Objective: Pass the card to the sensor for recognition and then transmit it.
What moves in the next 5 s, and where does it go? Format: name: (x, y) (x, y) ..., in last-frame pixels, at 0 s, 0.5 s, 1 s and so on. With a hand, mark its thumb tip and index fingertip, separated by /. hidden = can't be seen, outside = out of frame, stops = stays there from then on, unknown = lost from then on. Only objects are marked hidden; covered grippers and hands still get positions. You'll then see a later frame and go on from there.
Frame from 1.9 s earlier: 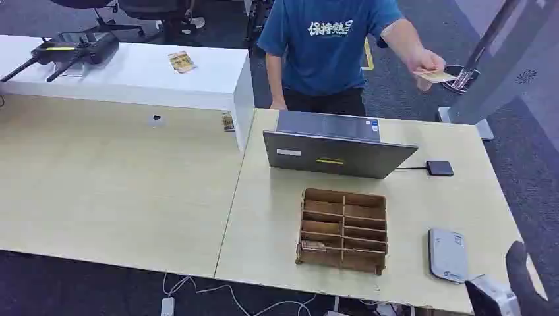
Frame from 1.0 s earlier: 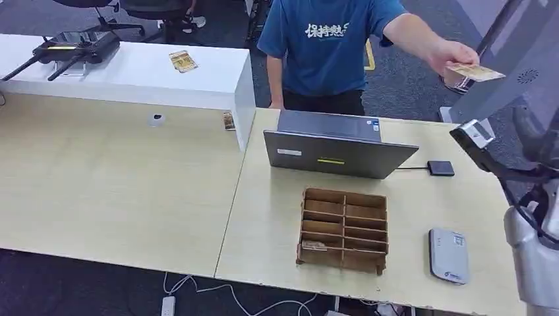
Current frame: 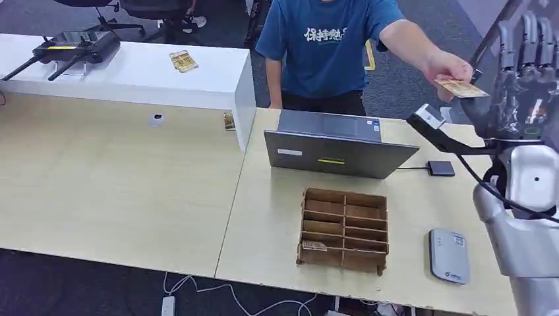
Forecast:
yellow printed card: (462, 88) (464, 83) (466, 79) (463, 87) (459, 95) (454, 128) (458, 164) (473, 188) (508, 209) (531, 225) (522, 235)
robot hand: (466, 98)/(504, 24) (466, 91)/(491, 47) (467, 85)/(479, 70) (468, 93)/(479, 76) (468, 101)/(479, 83) (459, 131)/(472, 116) (460, 165)/(473, 153) (473, 190)/(487, 178) (507, 212)/(522, 201) (529, 227)/(546, 217) (520, 237)/(537, 226)
human hand on the left: (281, 110)/(276, 118) (281, 110)/(276, 118) (280, 110)/(275, 118) (284, 109)/(278, 117) (288, 108)/(281, 115) (286, 107)/(278, 116) (285, 108)/(278, 117) (283, 112)/(277, 120) (284, 113)/(278, 121) (289, 101)/(284, 110) (286, 104)/(280, 114)
human hand on the right: (459, 76)/(464, 85) (460, 75)/(463, 84) (461, 74)/(463, 84) (413, 72)/(418, 78) (365, 70)/(374, 73) (356, 66)/(358, 74) (358, 66)/(359, 75) (364, 70)/(366, 77) (374, 81)/(376, 88) (393, 100)/(398, 107) (416, 121)/(427, 128)

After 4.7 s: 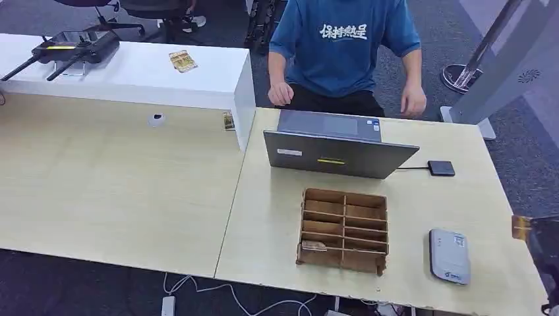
yellow printed card: (535, 230) (514, 238) (493, 247) (489, 249) (489, 244) (496, 231) (494, 234) (487, 244) (481, 252) (471, 255) (466, 255)
robot hand: (532, 231)/(549, 221) (513, 240)/(529, 230) (493, 249)/(508, 238) (490, 250)/(506, 240) (489, 246)/(505, 236) (497, 235)/(512, 225) (495, 236)/(510, 227) (488, 245)/(502, 235) (481, 253)/(494, 242) (471, 257)/(485, 245) (466, 257)/(480, 245)
human hand on the left: (292, 93)/(286, 103) (283, 110)/(275, 121) (273, 127)/(264, 140) stops
human hand on the right: (403, 109)/(410, 115) (425, 129)/(439, 137) (448, 149)/(469, 159) (452, 155)/(465, 159) (454, 158)/(462, 158) stops

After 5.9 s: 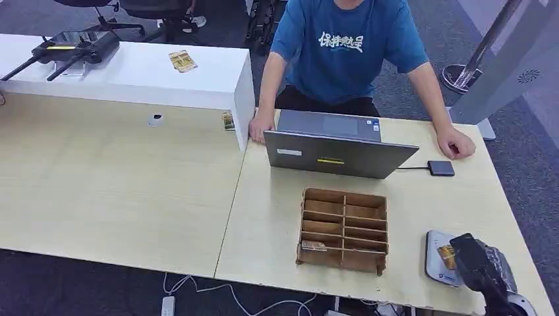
yellow printed card: (458, 255) (455, 255) (455, 253) (455, 252) (455, 251) (473, 194) (491, 137) (478, 79) (447, 82) (416, 80) (251, 44)
robot hand: (459, 257)/(473, 244) (456, 257)/(471, 244) (456, 255)/(470, 242) (456, 254)/(468, 240) (456, 252)/(467, 238) (474, 197)/(485, 180) (493, 142)/(502, 122) (480, 86)/(492, 65) (452, 90)/(459, 67) (434, 103)/(452, 66) (431, 123)/(472, 73)
human hand on the right: (452, 158)/(460, 158) (452, 158)/(460, 158) (452, 158)/(460, 158) (452, 158)/(460, 158) (452, 158)/(460, 158) (454, 143)/(465, 142) (455, 127)/(470, 127) (459, 87)/(465, 99) (436, 86)/(439, 97) (404, 88)/(417, 87) (260, 47)/(256, 54)

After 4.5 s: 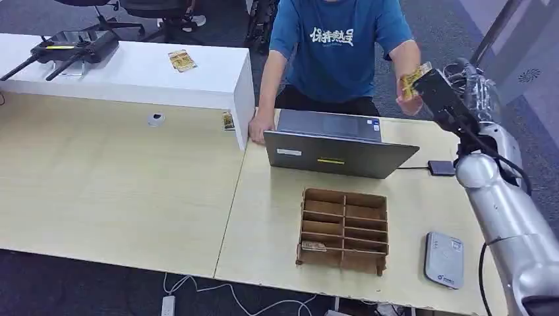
yellow printed card: (416, 80) (251, 44) (233, 59) stops
robot hand: (434, 103)/(452, 66) (431, 123)/(472, 73) (446, 149)/(494, 102) (453, 176)/(504, 128) (459, 226)/(512, 177) (455, 271)/(507, 223) (440, 296)/(484, 249) (418, 314)/(455, 267) (368, 303)/(406, 253) (362, 291)/(392, 244) (367, 285)/(392, 239)
human hand on the right: (404, 88)/(417, 87) (260, 47)/(256, 54) (298, 74)/(296, 81) (383, 120)/(388, 128) (392, 144)/(402, 152) (390, 145)/(400, 156) (389, 147)/(400, 162) (388, 148)/(400, 166) stops

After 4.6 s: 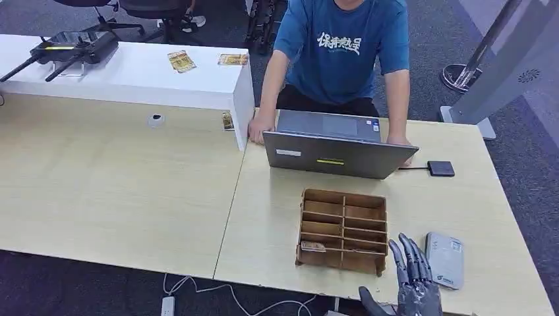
robot hand: (362, 289)/(391, 242) (368, 285)/(393, 239) (374, 280)/(394, 235) (380, 276)/(396, 232) (378, 274)/(395, 228) (375, 273)/(393, 226) (373, 275)/(389, 227) (371, 277)/(385, 228) (370, 279)/(383, 229) (367, 275)/(380, 226) (364, 270)/(376, 222)

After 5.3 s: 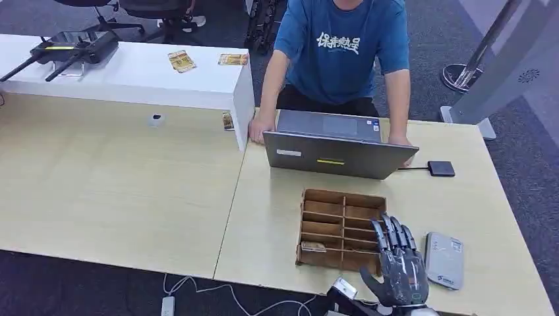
robot hand: (363, 268)/(375, 221) (362, 270)/(372, 221) (363, 275)/(373, 226) (363, 278)/(373, 227) (360, 277)/(367, 225) (357, 273)/(362, 223) (358, 275)/(362, 224) (358, 276)/(363, 225) (360, 278)/(364, 227) stops
human hand on the right: (388, 148)/(402, 167) (388, 148)/(402, 167) (388, 148)/(402, 167) (358, 19)/(360, 10) (342, 0)/(343, 0) (331, 2)/(335, 0) (330, 2)/(334, 0) (328, 2)/(333, 0) (328, 2)/(333, 0) (330, 3)/(333, 0) (340, 4)/(343, 0)

